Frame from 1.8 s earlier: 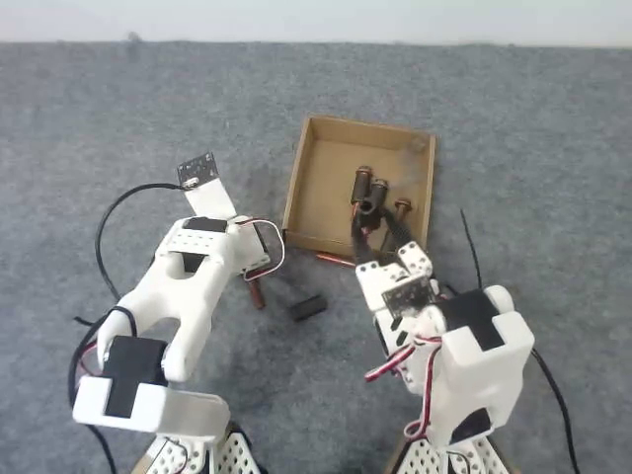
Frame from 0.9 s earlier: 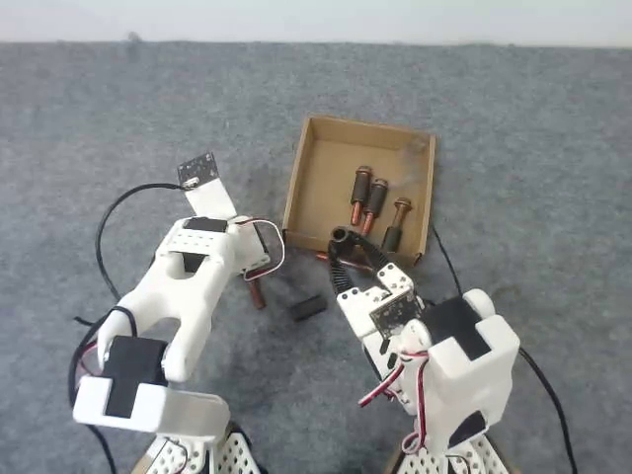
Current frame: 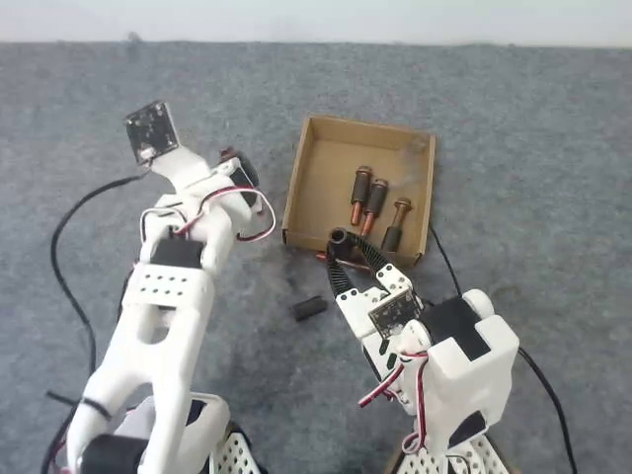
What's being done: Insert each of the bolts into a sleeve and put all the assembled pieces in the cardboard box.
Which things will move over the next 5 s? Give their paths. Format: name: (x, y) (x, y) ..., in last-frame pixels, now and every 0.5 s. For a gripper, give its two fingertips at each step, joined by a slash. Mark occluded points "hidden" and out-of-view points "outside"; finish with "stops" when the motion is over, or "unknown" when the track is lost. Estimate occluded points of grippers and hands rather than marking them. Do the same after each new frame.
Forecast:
copper bolt: (243, 182) (260, 193) (277, 205) (285, 214) (291, 222) (291, 224) (290, 232) (292, 233) (296, 234) stops
black sleeve: (340, 242) (325, 254) (311, 265) stops
left gripper: (225, 165)/(239, 158) (241, 177)/(256, 170) (257, 188)/(274, 182) (266, 197)/(284, 192) (274, 204)/(292, 200) (273, 207)/(291, 204) (268, 214)/(288, 211) (271, 215)/(292, 213) (276, 215)/(297, 215) (280, 215)/(301, 217) (281, 212)/(303, 213)
right gripper: (329, 246)/(351, 235) (314, 258)/(335, 245) (300, 269)/(319, 255) stops

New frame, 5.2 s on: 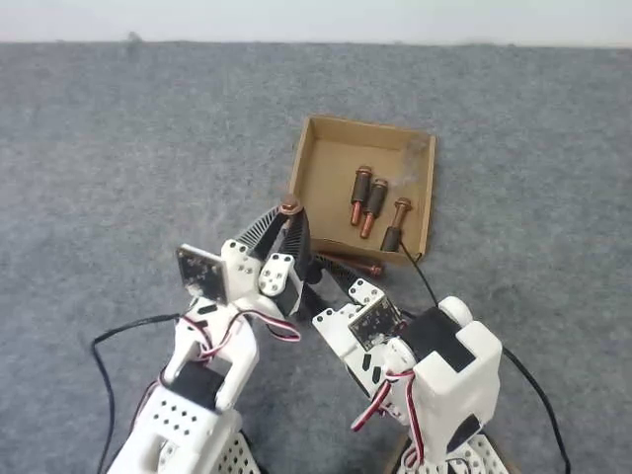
copper bolt: (300, 230) (300, 229) (300, 229) (303, 231) (306, 236) (307, 239) (311, 248) (315, 257) (317, 256) (320, 258) (322, 261)
black sleeve: (310, 268) (310, 268) (314, 266) (314, 266) (315, 266) (315, 266) (318, 261) stops
left gripper: (280, 209)/(302, 210) (280, 208)/(301, 208) (281, 209)/(302, 210) (285, 211)/(306, 212) (288, 217)/(309, 218) (290, 221)/(311, 222) (295, 232)/(316, 233) (301, 242)/(322, 245) (304, 242)/(332, 246) (306, 239)/(346, 247) (304, 234)/(344, 241)
right gripper: (299, 273)/(318, 257) (299, 273)/(318, 257) (303, 270)/(322, 255) (303, 270)/(322, 255) (304, 270)/(323, 255) (304, 270)/(323, 255) (307, 264)/(327, 249) (307, 264)/(327, 249) (309, 262)/(329, 248) stops

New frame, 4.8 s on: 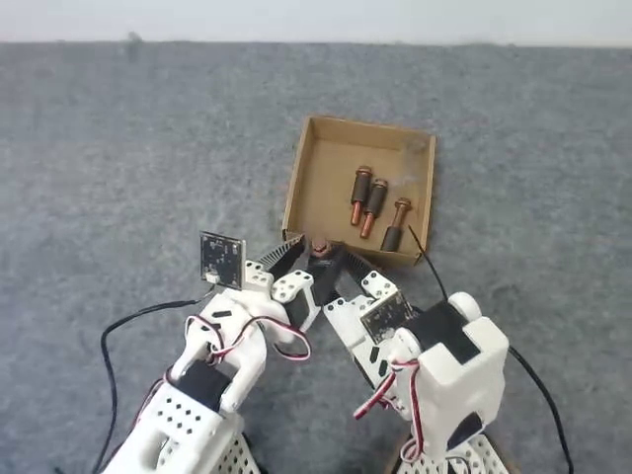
copper bolt: (322, 261) (322, 261) (322, 261) (322, 261) (322, 261) (331, 257) (357, 224) (363, 194) (372, 186) (382, 182) (386, 191)
black sleeve: (322, 258) (322, 258) (322, 258) (322, 258) (322, 258) (330, 254) (357, 220) (363, 189) (371, 180) (382, 177) (386, 186)
left gripper: (304, 237)/(345, 246) (303, 229)/(344, 234) (281, 211)/(323, 211) (267, 221)/(307, 216) (239, 227)/(252, 226) (218, 261)/(226, 260) (214, 273)/(221, 272) stops
right gripper: (311, 260)/(332, 246) (311, 260)/(332, 246) (311, 260)/(332, 246) (311, 260)/(332, 246) (311, 260)/(332, 246) (319, 255)/(341, 243) (344, 221)/(371, 213) (349, 185)/(375, 178) (359, 176)/(382, 170) (372, 174)/(391, 168) (376, 184)/(396, 179)

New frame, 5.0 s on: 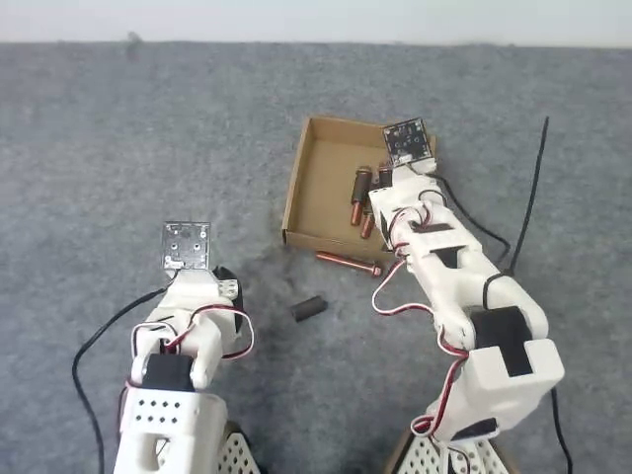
black sleeve: (386, 186) (389, 190) (392, 196) stops
right gripper: (376, 184)/(396, 179) (379, 188)/(399, 184) (380, 195)/(406, 190) (394, 192)/(420, 187) (360, 235)/(383, 223) (327, 278)/(346, 259) (317, 309)/(328, 284) (317, 320)/(321, 292) (312, 322)/(311, 294) (308, 323)/(305, 294) (309, 321)/(304, 292)

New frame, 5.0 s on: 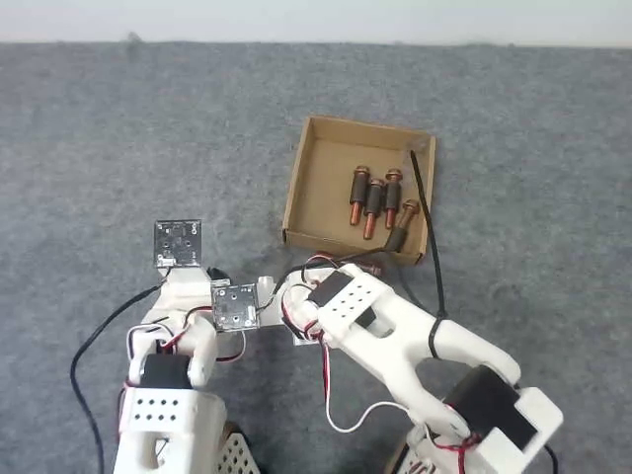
left gripper: (205, 270)/(212, 268) (176, 277)/(183, 274) (153, 283)/(161, 279) (155, 286)/(163, 282) (155, 286)/(163, 282) (155, 286)/(163, 282) (153, 283)/(161, 280) (159, 280)/(167, 277) (164, 279)/(172, 276) (185, 265)/(193, 263) (221, 254)/(229, 254)
right gripper: (309, 321)/(304, 292) (309, 321)/(304, 292) (308, 321)/(303, 292) (309, 321)/(304, 293) (311, 319)/(306, 296) (312, 314)/(306, 295) (329, 284)/(339, 270) (400, 270)/(418, 262) (467, 285)/(486, 284) (492, 300)/(512, 302) (494, 301)/(513, 303)

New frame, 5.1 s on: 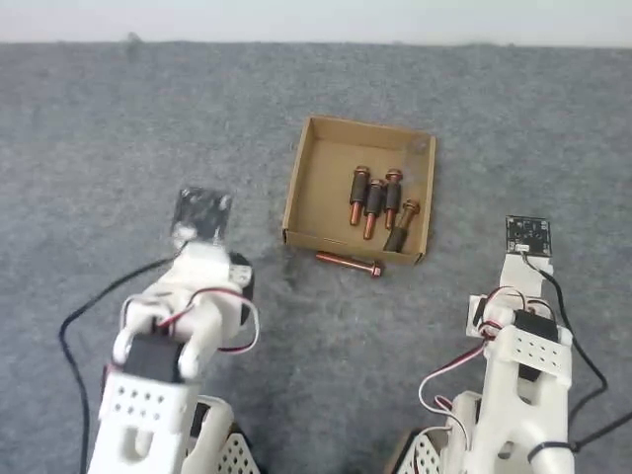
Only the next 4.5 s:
copper bolt: (350, 264) (350, 264) hidden hidden hidden hidden hidden hidden hidden (330, 281)
left gripper: (228, 254)/(237, 254) (292, 260)/(304, 270) (332, 262)/(340, 285) (356, 256)/(361, 282) (363, 256)/(364, 280) (365, 258)/(365, 278) (364, 260)/(366, 274) (358, 259)/(364, 272) (350, 263)/(357, 275) (343, 266)/(350, 278)

